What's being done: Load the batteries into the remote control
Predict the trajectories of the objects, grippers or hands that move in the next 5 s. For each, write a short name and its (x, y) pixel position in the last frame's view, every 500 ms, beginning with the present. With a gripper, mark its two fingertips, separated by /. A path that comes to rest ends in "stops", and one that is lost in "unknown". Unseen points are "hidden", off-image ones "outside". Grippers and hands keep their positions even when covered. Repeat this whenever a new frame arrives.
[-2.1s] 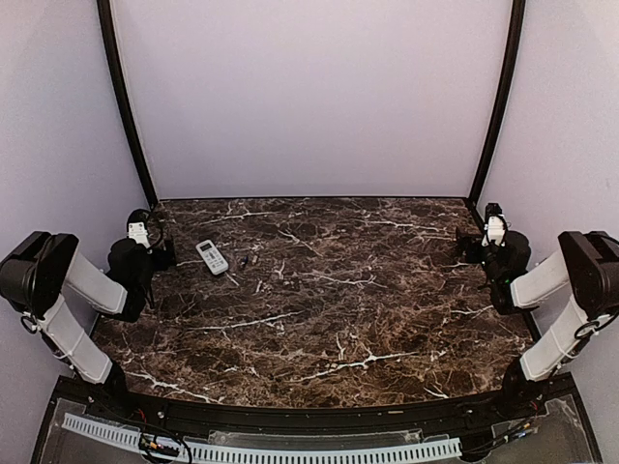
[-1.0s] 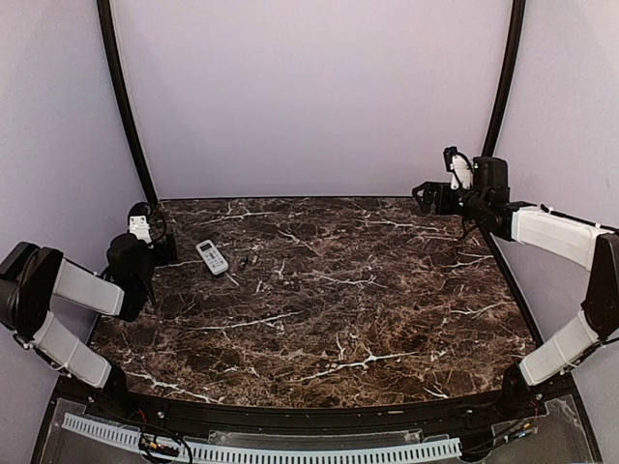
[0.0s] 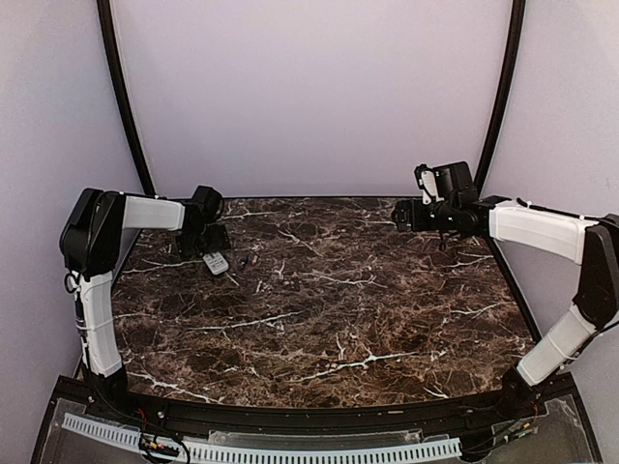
white remote control: (212, 257) (211, 260) (214, 253) (249, 184) (293, 173) (311, 187) (317, 178) (325, 166) (318, 170) (317, 169) (320, 162)
robot's left gripper: (191, 254)/(222, 246) (200, 257)/(218, 250) (200, 255)/(215, 249) (246, 159)/(261, 161) (298, 144)/(300, 162) (318, 157)/(319, 178) (317, 153)/(319, 178) (289, 136)/(310, 153) (301, 157)/(322, 170) (309, 161)/(315, 164) (306, 146)/(310, 148)
robot's right gripper: (393, 215)/(427, 213) (394, 216)/(427, 214) (395, 213)/(429, 209) (374, 174)/(393, 152) (319, 214)/(311, 172) (300, 221)/(292, 189) (301, 219)/(298, 196) (317, 198)/(329, 177) (311, 197)/(324, 175) (311, 195)/(325, 174) (319, 201)/(350, 153)

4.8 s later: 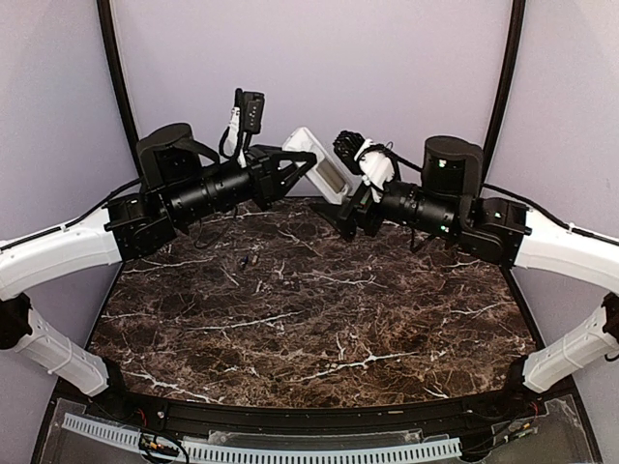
white remote control: (320, 165) (321, 155) (320, 152) (326, 160) (325, 202) (322, 234) (316, 234) (314, 232) (310, 214) (303, 195) (300, 186)
gray battery cover: (331, 176) (333, 165) (334, 161) (341, 168) (339, 203) (336, 231) (328, 231) (328, 229) (322, 209) (313, 188) (309, 178)
robot's left gripper: (309, 155)/(314, 158) (307, 145)/(309, 147) (305, 143)/(307, 144) (295, 144)/(308, 151) (256, 162)/(271, 222) (283, 202)/(286, 256) (293, 214)/(294, 253) (296, 219)/(297, 251) (293, 212)/(302, 240) (280, 190)/(296, 217) (278, 186)/(295, 213)
robot's right gripper: (311, 205)/(341, 160) (319, 185)/(345, 145) (322, 180)/(338, 154) (331, 186)/(346, 159) (341, 221)/(344, 191) (338, 257)/(335, 228) (331, 256)/(328, 228) (330, 254)/(327, 226) (331, 226)/(340, 176) (333, 174)/(344, 165) (322, 169)/(324, 167)

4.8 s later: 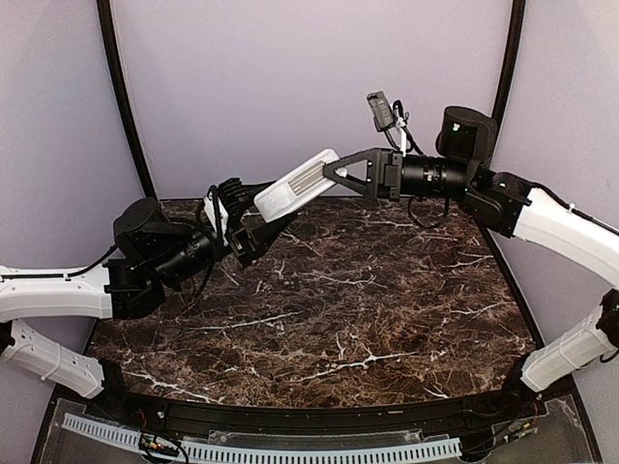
white remote control: (299, 185) (302, 188) (306, 191) (315, 201) (325, 211) (322, 207) (313, 196) (309, 192) (306, 193) (301, 195) (297, 200)
gray battery cover: (309, 177) (311, 181) (313, 186) (323, 198) (333, 211) (331, 207) (322, 194) (318, 189) (315, 190) (311, 192) (306, 197)
robot's left gripper: (277, 185)/(295, 212) (283, 190)/(299, 217) (284, 193)/(300, 219) (300, 203)/(311, 249) (315, 235)/(319, 254) (318, 234)/(321, 245) (307, 223)/(313, 230) (304, 219)/(310, 225) (303, 219)/(310, 225) (300, 221)/(306, 227) (286, 226)/(293, 233)
robot's right gripper: (324, 171)/(327, 168) (314, 179)/(316, 177) (312, 178)/(314, 177) (324, 198)/(323, 191) (332, 211)/(329, 202) (334, 213)/(329, 192) (342, 217)/(352, 164) (321, 217)/(330, 172) (318, 213)/(328, 166) (311, 214)/(319, 174) (308, 228)/(315, 190)

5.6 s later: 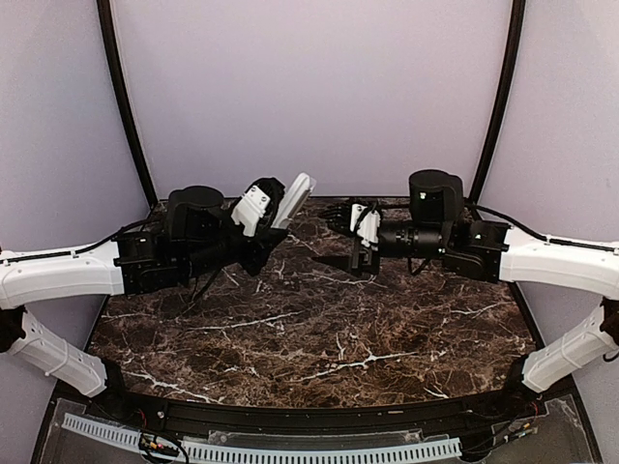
white remote control: (291, 206) (292, 205) (293, 203) (296, 202) (298, 202) (296, 201) (294, 202) (291, 207) (289, 210) (286, 208) (291, 220)
gray battery cover: (299, 203) (301, 202) (303, 201) (306, 200) (308, 201) (306, 200) (304, 201) (302, 208) (303, 218) (308, 258) (333, 310)
robot's left gripper: (279, 226)/(286, 232) (287, 232)/(294, 239) (286, 228)/(292, 235) (289, 227)/(295, 233) (291, 228)/(298, 234) (291, 228)/(297, 234) (288, 227)/(295, 233) (281, 232)/(288, 239) (279, 236)/(285, 243) (274, 223)/(281, 229) (280, 242)/(286, 248)
robot's right gripper: (313, 259)/(318, 218) (308, 240)/(318, 193) (308, 237)/(318, 191) (311, 228)/(323, 179) (309, 224)/(321, 176) (305, 227)/(315, 183) (304, 227)/(313, 185) (302, 241)/(311, 199) (307, 254)/(317, 213) (308, 288)/(313, 248) (316, 235)/(329, 192)

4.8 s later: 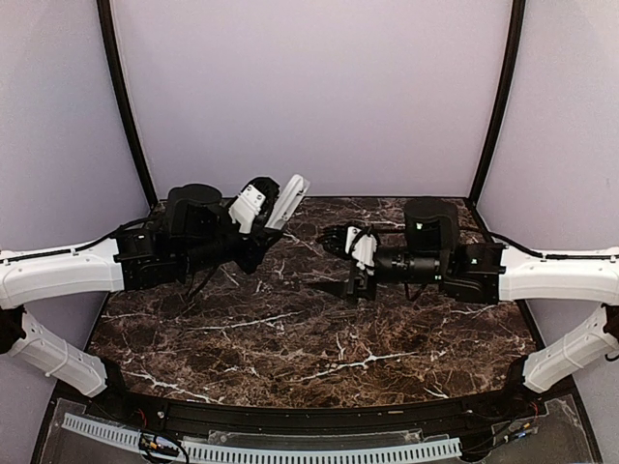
white remote control: (285, 206) (292, 230) (295, 247) (296, 260) (297, 275) (310, 318) (316, 337) (321, 354) stops
gray battery cover: (310, 281) (343, 324) stops
robot's left gripper: (274, 227)/(281, 233) (284, 251)/(289, 258) (285, 269)/(288, 277) (287, 282)/(289, 291) (278, 263)/(288, 297) (252, 240)/(274, 271) (247, 244)/(272, 271) (245, 243)/(271, 270) (231, 240)/(260, 262) (229, 244)/(244, 249) (238, 263)/(247, 265)
robot's right gripper: (311, 284)/(318, 241) (316, 209)/(332, 169) (308, 246)/(309, 215) (310, 254)/(308, 244) (309, 257)/(309, 249) (313, 303)/(317, 303) (322, 329)/(327, 331) (335, 353)/(349, 356) (333, 347)/(361, 348) (330, 317)/(365, 312) (333, 313)/(367, 305)

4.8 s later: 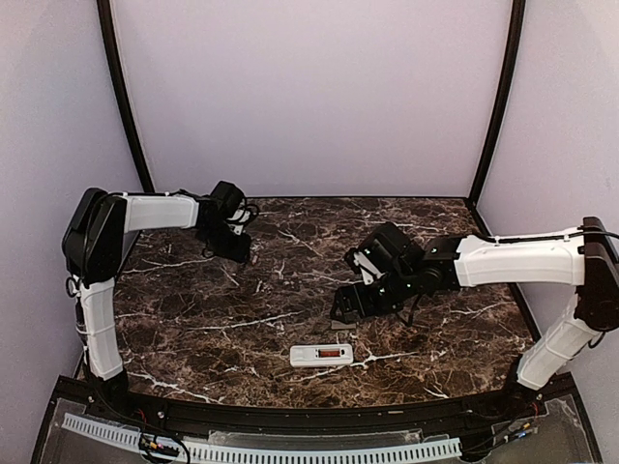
gray battery cover: (343, 324) (343, 324) (343, 324) (343, 324) hidden hidden hidden hidden hidden (343, 324) (337, 336)
small dark battery: (254, 259) (254, 259) (254, 259) hidden hidden hidden hidden hidden hidden (329, 351) (329, 351)
robot's left gripper: (236, 256)/(248, 260) (241, 264)/(246, 265) (237, 263)/(238, 264) (309, 314)/(310, 316) (326, 348)/(326, 350) (328, 351)/(328, 353) (328, 350)/(329, 352) (328, 346)/(329, 353) (330, 318)/(336, 339) (263, 274)/(285, 295) (251, 270)/(276, 288)
robot's right gripper: (333, 314)/(367, 307) (332, 314)/(365, 307) (338, 307)/(372, 301) (366, 284)/(401, 281) (376, 294)/(410, 291) (374, 296)/(408, 292) (375, 292)/(409, 289) (377, 292)/(410, 289) (367, 290)/(397, 278) (333, 322)/(342, 295) (324, 348)/(325, 328)

